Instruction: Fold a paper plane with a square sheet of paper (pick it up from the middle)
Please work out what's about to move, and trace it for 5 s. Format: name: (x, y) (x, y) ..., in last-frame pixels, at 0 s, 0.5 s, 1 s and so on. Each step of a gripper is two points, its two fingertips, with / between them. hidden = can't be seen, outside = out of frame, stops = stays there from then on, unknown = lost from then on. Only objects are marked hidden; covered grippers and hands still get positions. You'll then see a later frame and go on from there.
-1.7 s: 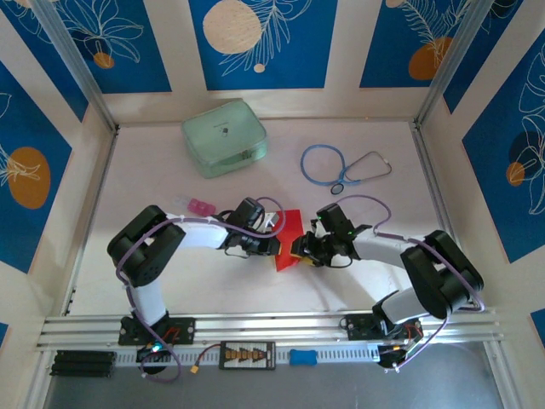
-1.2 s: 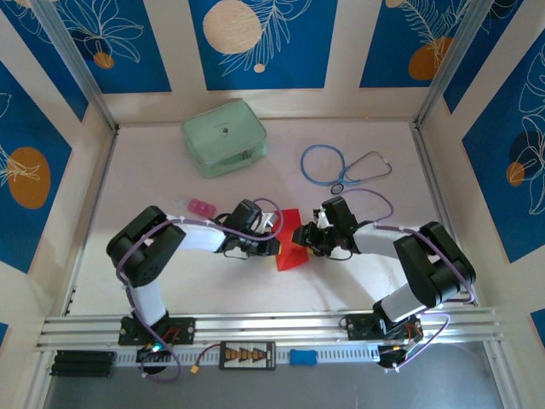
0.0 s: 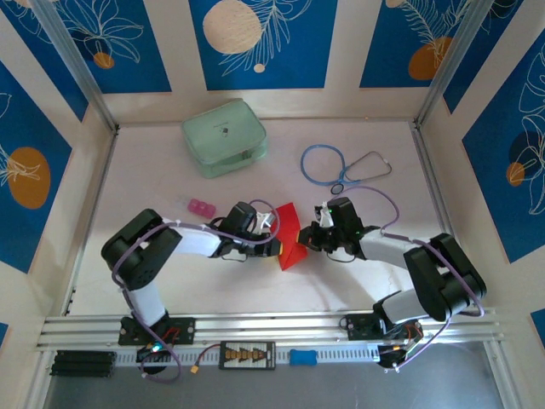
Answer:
red sheet of paper: (288, 235) (301, 220) (295, 229) (280, 242) (276, 245) (274, 248) (276, 247) stops
robot's left gripper: (277, 251)/(281, 251) (259, 237)/(270, 237) (223, 231)/(237, 230) (203, 235)/(218, 232) (212, 238)/(226, 235) (238, 242)/(246, 239) (241, 242)/(249, 240) (249, 242)/(257, 238) (254, 249)/(261, 245) (259, 252)/(265, 249) (263, 252)/(267, 249)
robot's right gripper: (298, 239)/(298, 239) (306, 224)/(306, 224) (311, 232)/(311, 232) (273, 249)/(275, 247) (264, 253)/(276, 250) (283, 251)/(286, 252) (281, 249)/(284, 251) (286, 249)/(289, 251) (286, 252)/(287, 253) stops

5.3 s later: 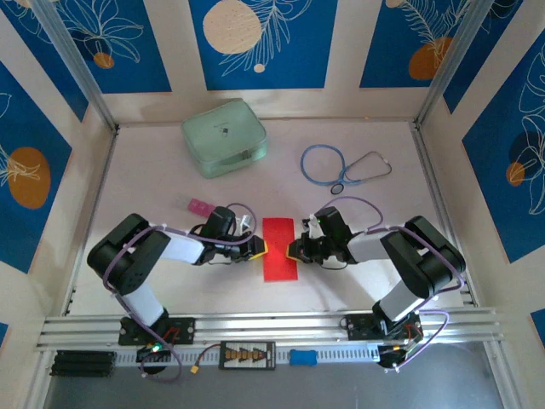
robot's right gripper: (287, 254)/(288, 254) (284, 249)/(292, 252) (272, 266)/(282, 253) (266, 278)/(272, 262) (267, 271)/(272, 260) (269, 269)/(272, 262) stops

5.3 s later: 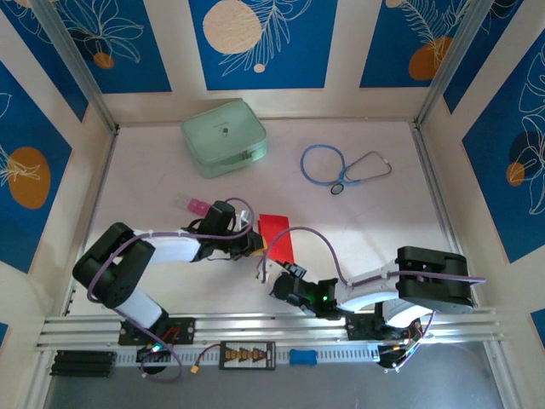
robot's left gripper: (265, 246)/(265, 246) (261, 249)/(266, 245) (251, 226)/(257, 224) (265, 220)/(267, 219) (266, 234)/(267, 234) stops
robot's right gripper: (271, 266)/(273, 263) (273, 263)/(274, 263) (276, 257)/(277, 257) (270, 261)/(271, 261) (268, 263)/(268, 263) (276, 257)/(276, 257) (285, 255)/(285, 255) stops

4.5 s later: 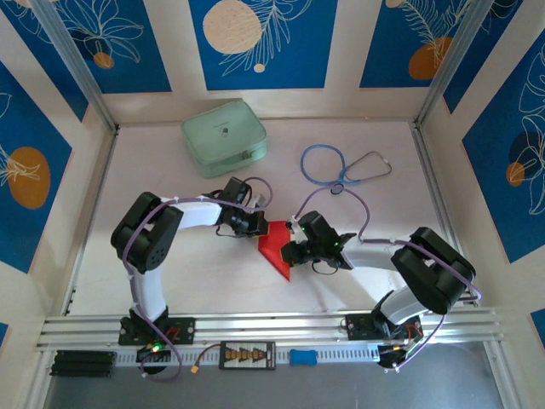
robot's left gripper: (267, 234)/(268, 234) (267, 234)/(268, 234) (267, 234)/(268, 234) (267, 234)/(268, 234) (266, 234)/(268, 234) (261, 228)/(262, 228) (273, 249)/(274, 249) (274, 251)/(274, 250) (270, 254)/(271, 254) stops

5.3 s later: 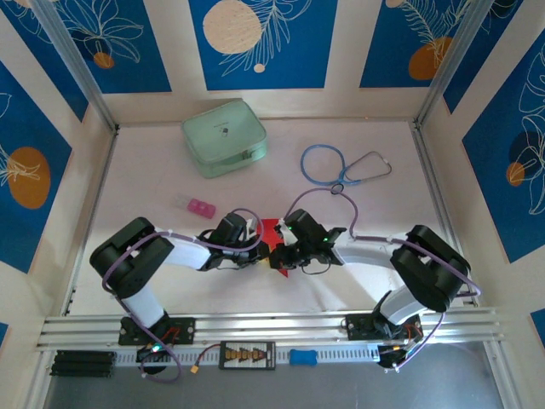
robot's left gripper: (271, 255)/(271, 255) (271, 255)/(271, 255) (271, 255)/(271, 255) (271, 255)/(271, 255) (271, 255)/(271, 255) (271, 255)/(272, 254) (274, 248)/(274, 247) (274, 260)/(274, 260) (268, 255)/(269, 254) (261, 247)/(261, 247) (253, 242)/(253, 242)
robot's right gripper: (270, 264)/(271, 264) (274, 270)/(275, 270) (277, 273)/(277, 273) (283, 276)/(283, 276) (283, 273)/(283, 273) (278, 270)/(278, 271) stops

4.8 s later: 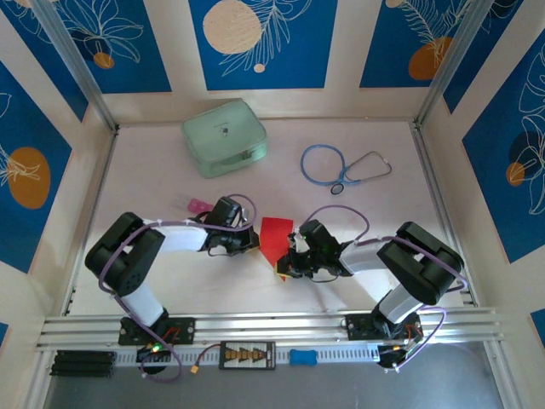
robot's left gripper: (257, 245)/(258, 244) (258, 237)/(258, 237) (267, 248)/(268, 248) (269, 248)/(269, 248) (269, 248)/(269, 248) (269, 248)/(269, 248) (268, 248)/(268, 248) (262, 252)/(262, 252) (254, 248)/(266, 245) (247, 239)/(260, 236) (230, 241)/(245, 235)
robot's right gripper: (277, 271)/(277, 271) (277, 271)/(277, 271) (277, 272)/(277, 272) (273, 263)/(274, 263) (276, 268)/(277, 269) (285, 278)/(286, 278) (293, 282)/(294, 282) (297, 263)/(306, 265) (290, 245)/(301, 247) (299, 253)/(310, 256) (287, 248)/(298, 250)

